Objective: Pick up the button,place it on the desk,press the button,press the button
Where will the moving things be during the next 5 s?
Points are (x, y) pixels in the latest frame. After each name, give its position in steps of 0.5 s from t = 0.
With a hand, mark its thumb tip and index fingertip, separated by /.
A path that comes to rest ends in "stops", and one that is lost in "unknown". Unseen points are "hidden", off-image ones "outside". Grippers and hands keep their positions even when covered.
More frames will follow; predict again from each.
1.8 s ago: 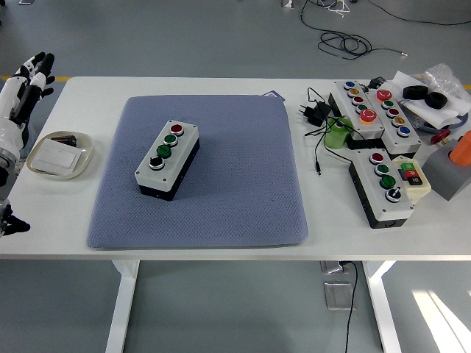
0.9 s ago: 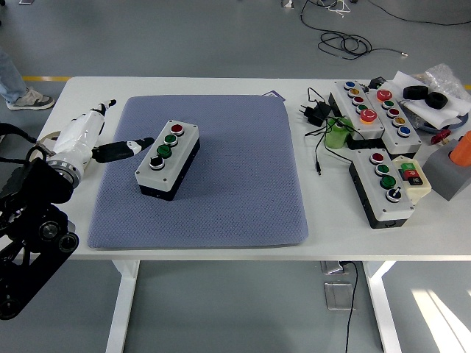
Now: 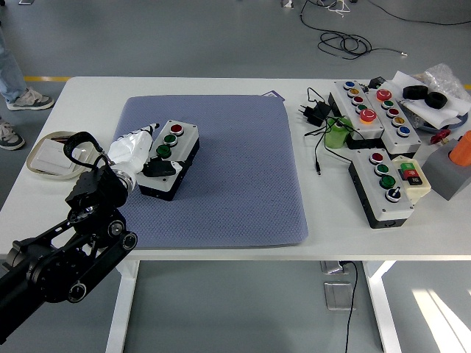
grey and black push-button box: (168, 160) (168, 160) (166, 159) (166, 158) (166, 156) (169, 154) (186, 153) (204, 159) (208, 172) (209, 179) (207, 180)
white and black robot hand: (188, 163)/(158, 125) (189, 168)/(159, 129) (186, 173)/(158, 131) (182, 174)/(156, 131) (175, 174)/(154, 134) (174, 172)/(155, 134) (186, 171)/(173, 132) (197, 177)/(199, 135) (199, 191)/(204, 148) (199, 197)/(206, 154) (193, 198)/(207, 151)

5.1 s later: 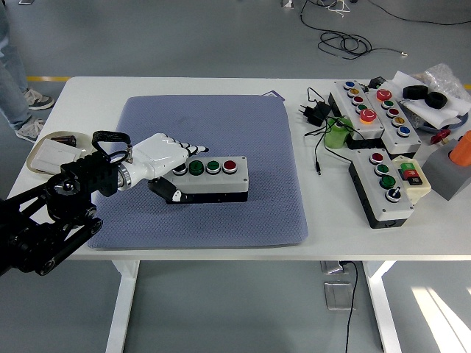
white and black robot hand: (191, 198)/(208, 150) (188, 189)/(207, 135) (196, 171)/(217, 108) (190, 169)/(215, 129) (187, 173)/(210, 146) (191, 183)/(211, 159) (193, 185)/(214, 162) (189, 187)/(211, 163) (205, 185)/(226, 163) (209, 186)/(228, 164) (203, 192)/(223, 168)

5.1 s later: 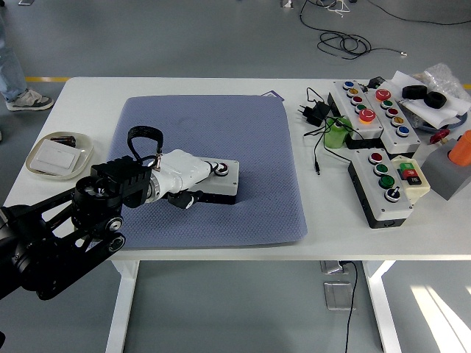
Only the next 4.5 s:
white and black robot hand: (202, 193)/(222, 168) (202, 175)/(227, 147) (187, 150)/(212, 110) (151, 79)/(134, 34) (83, 46)/(90, 49) (73, 57)/(88, 66) (78, 61)/(92, 69) (82, 64)/(94, 70) stops

